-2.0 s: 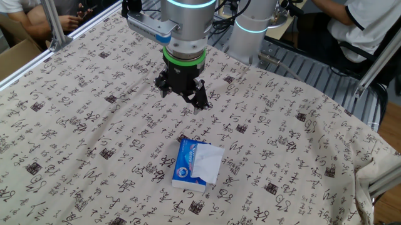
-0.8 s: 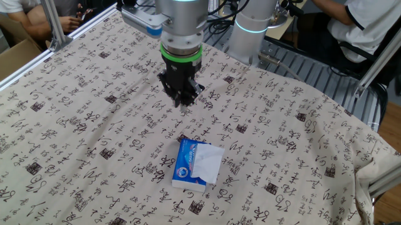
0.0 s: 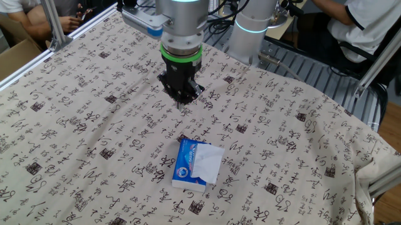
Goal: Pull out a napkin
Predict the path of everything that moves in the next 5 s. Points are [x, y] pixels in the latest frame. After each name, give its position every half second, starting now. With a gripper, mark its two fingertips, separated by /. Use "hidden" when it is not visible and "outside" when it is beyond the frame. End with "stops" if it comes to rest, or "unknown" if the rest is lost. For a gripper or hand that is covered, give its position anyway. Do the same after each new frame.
gripper: [183, 116]/[183, 116] [186, 122]/[186, 122] [191, 126]/[191, 126] [198, 134]/[198, 134] [207, 139]/[207, 139] [218, 145]/[218, 145] [222, 151]/[222, 151] [225, 155]/[222, 153] [229, 161]/[219, 153] [229, 164]/[220, 155] [223, 163]/[217, 157]

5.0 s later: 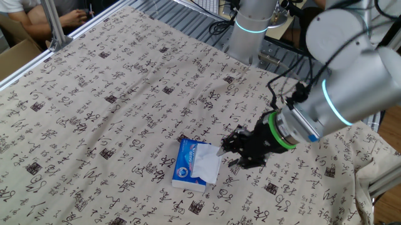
gripper: [229, 164]/[220, 155] [223, 163]/[217, 157] [220, 164]/[215, 160] [220, 163]/[215, 159] [221, 164]/[216, 159] stops

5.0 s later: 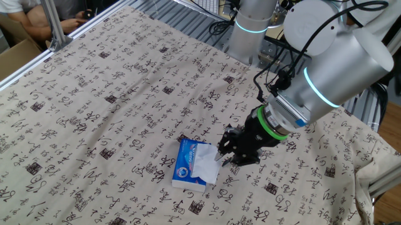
white napkin: [207, 163] [207, 163] [207, 163] [207, 163] [207, 163] [207, 163] [207, 163] [207, 163] [212, 164] [220, 165] [220, 162]
blue tissue pack: [192, 165] [192, 165] [192, 165] [192, 165] [192, 165] [192, 165] [192, 165] [192, 165] [196, 166] [204, 169] [204, 169]
gripper: [224, 164]/[218, 160] [224, 164]/[219, 159] [224, 164]/[219, 160] [222, 163]/[217, 159] [220, 164]/[215, 159] [219, 163]/[216, 159] [218, 161]/[218, 161] [219, 161]/[219, 161] [228, 160]/[228, 160] [231, 156]/[231, 156] [231, 150]/[231, 150]

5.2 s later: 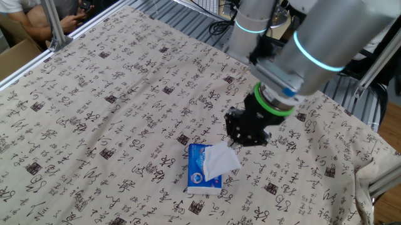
white napkin: [220, 161] [221, 155] [223, 148] [227, 139] [227, 139] [227, 139] [232, 135] [243, 125] stops
gripper: [231, 144]/[231, 144] [231, 134]/[231, 134] [231, 121]/[231, 121] [229, 110]/[229, 110] [229, 103]/[229, 103] [239, 101]/[239, 101] [249, 101]/[249, 101] [255, 101]/[255, 101] [257, 99]/[257, 99] [259, 108]/[259, 108] [257, 120]/[257, 120]

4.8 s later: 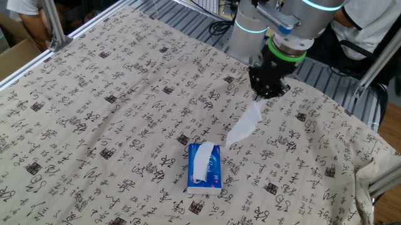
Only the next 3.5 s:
white napkin: [246, 124] [246, 124] [243, 125] [236, 130] stops
gripper: [252, 128]/[252, 128] [251, 130]/[251, 130] [255, 134]/[252, 131] [260, 136]/[252, 126] [257, 133]/[248, 123] [247, 125]/[241, 119] [239, 121]/[238, 120] [239, 122]/[238, 121]

